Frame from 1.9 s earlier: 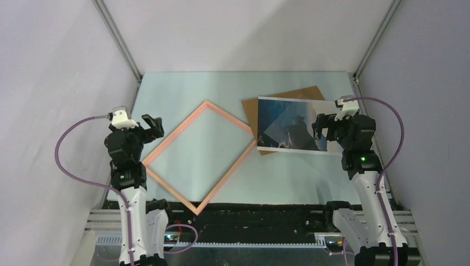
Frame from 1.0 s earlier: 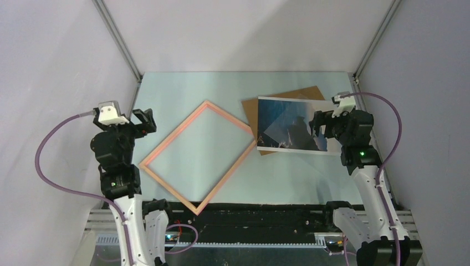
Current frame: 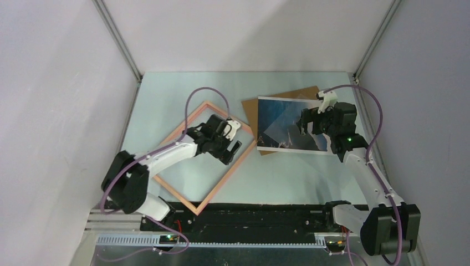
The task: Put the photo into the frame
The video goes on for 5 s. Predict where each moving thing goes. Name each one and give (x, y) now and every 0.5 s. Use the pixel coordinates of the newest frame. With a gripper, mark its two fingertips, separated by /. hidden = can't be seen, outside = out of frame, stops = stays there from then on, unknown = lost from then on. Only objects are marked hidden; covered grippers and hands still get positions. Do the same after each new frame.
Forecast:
pink wooden picture frame: (201, 154) (201, 154) (201, 154) (197, 148) (191, 143) stops
blue landscape photo: (300, 126) (300, 126) (300, 126) (298, 125) (289, 120) (286, 117) (284, 116) stops
brown backing board: (289, 119) (289, 119) (289, 119) (287, 118) (280, 112) (280, 109) (277, 108) stops
clear plastic sheet: (311, 138) (311, 138) (311, 138) (309, 137) (301, 136) (298, 134) (295, 134) (292, 133) stops
robot's left gripper: (216, 148)/(231, 160) (230, 157)/(243, 168) (233, 161)/(241, 168) (234, 158)/(234, 159) (228, 148)/(229, 148) (230, 143)/(231, 143) stops
robot's right gripper: (297, 123)/(317, 118) (302, 123)/(322, 119) (302, 123)/(322, 119) (302, 124)/(321, 119) (293, 128)/(311, 122) (280, 136)/(296, 128) (280, 137)/(296, 128) (277, 141)/(292, 131) (258, 132)/(270, 118) (249, 138)/(256, 123) (250, 131)/(254, 122)

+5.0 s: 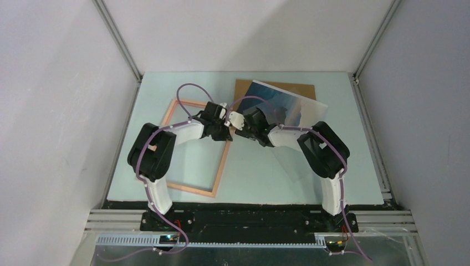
robot's left gripper: (230, 140)/(231, 140) (228, 140)/(229, 140) (219, 135)/(219, 135) (215, 132)/(216, 132) (215, 132)/(218, 131) (209, 136)/(225, 133) (223, 131)/(240, 132) (253, 137)/(269, 137) (265, 143)/(281, 141) (269, 145)/(285, 141) (272, 145)/(288, 141)
robot's right gripper: (250, 131)/(253, 122) (253, 128)/(254, 125) (259, 128)/(260, 127) (262, 131)/(263, 131) (262, 130)/(270, 122) (280, 126)/(296, 116) (307, 118)/(325, 113) (322, 107)/(340, 106) (323, 109)/(339, 108) (319, 112)/(333, 111) (318, 115)/(330, 114)

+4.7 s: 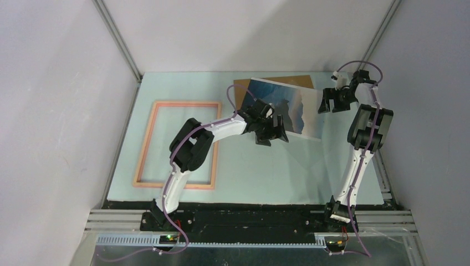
clear plastic sheet: (295, 127) (291, 129) (287, 131) (283, 132) (282, 131) (282, 131) (283, 131) (288, 131) (289, 130) (289, 122) (285, 112)
robot's left gripper: (271, 145)/(288, 141) (270, 145)/(286, 141) (251, 145)/(268, 141) (246, 145)/(263, 142) (245, 144)/(261, 141) (245, 143)/(261, 141) (245, 143)/(261, 142) (254, 144)/(269, 145) (252, 143)/(267, 146) (238, 133)/(254, 134) (240, 123)/(253, 122)
robot's right gripper: (319, 112)/(332, 112) (316, 118)/(327, 118) (309, 132)/(319, 134) (305, 134)/(314, 137) (305, 132)/(311, 138) (305, 129)/(310, 136) (307, 129)/(309, 135) (304, 136)/(305, 141) (306, 138)/(306, 138) (307, 130)/(307, 130) (304, 119)/(304, 119)

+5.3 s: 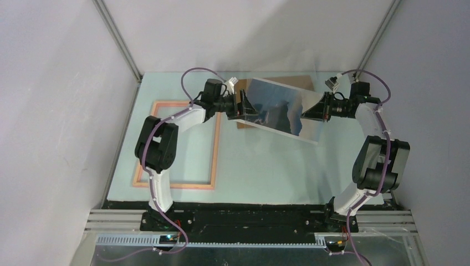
clear plastic sheet: (279, 107) (278, 109) (278, 111) (277, 115) (275, 114) (266, 112) (251, 111) (221, 111) (194, 115) (175, 121) (172, 123)
robot's left gripper: (246, 117)/(258, 113) (253, 115)/(260, 110) (254, 110)/(257, 107) (254, 112)/(256, 111) (252, 109)/(252, 109) (242, 110)/(242, 110) (225, 108)/(225, 108) (194, 108)/(194, 108) (167, 114)/(167, 114) (144, 115)/(144, 115) (143, 116)/(143, 116)
robot's right gripper: (301, 116)/(301, 116) (300, 120)/(300, 120) (301, 123)/(301, 123) (298, 128)/(298, 128) (296, 126)/(296, 126) (295, 122)/(298, 127) (291, 123)/(298, 126) (267, 124)/(278, 122) (234, 129)/(245, 124) (214, 138)/(227, 132) (214, 141)/(226, 135)

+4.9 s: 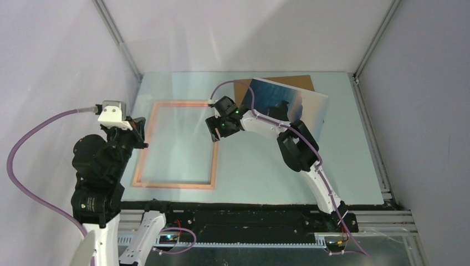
pink wooden picture frame: (181, 144) (181, 144) (192, 146) (209, 148) (219, 142) (224, 140) (226, 140) (227, 140) stops
blue landscape photo: (283, 109) (283, 109) (284, 109) (288, 106) (298, 104) (303, 104) (305, 104) stops
brown backing board: (275, 101) (275, 101) (275, 101) (277, 100) (286, 99) (291, 98) (294, 98) stops
clear plastic sheet: (173, 123) (172, 123) (174, 123) (184, 122) (201, 117) (213, 114) (219, 114) (224, 115) (228, 120) (231, 126) (232, 131)
robot's left gripper: (143, 116)/(143, 116) (143, 117)/(143, 117) (147, 117)/(147, 117) (156, 116)/(156, 116) (176, 113)/(176, 113) (193, 105)/(193, 105) (200, 101)/(200, 101) (204, 106)/(204, 106) (212, 114)/(212, 114) (215, 121)/(215, 121) (214, 123)/(214, 123)
robot's right gripper: (214, 141)/(227, 135) (212, 141)/(222, 136) (227, 133)/(228, 133) (242, 130)/(242, 130) (255, 127)/(255, 127) (259, 127)/(260, 127) (260, 119)/(274, 119) (276, 109)/(289, 110) (290, 113)/(302, 114) (288, 119)/(299, 121) (288, 121)/(298, 122)

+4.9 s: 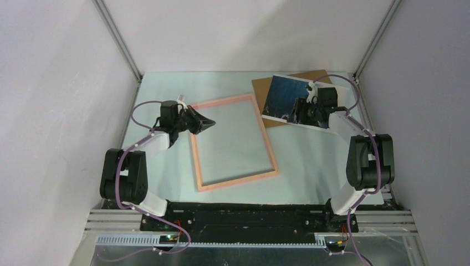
clear plastic sheet: (232, 130) (231, 135) (231, 138) stops
robot's left gripper: (214, 122)/(214, 122) (212, 126)/(212, 126) (210, 130)/(210, 130) stops
robot's right gripper: (288, 120)/(299, 122) (281, 123)/(291, 124) (279, 125)/(289, 126) stops

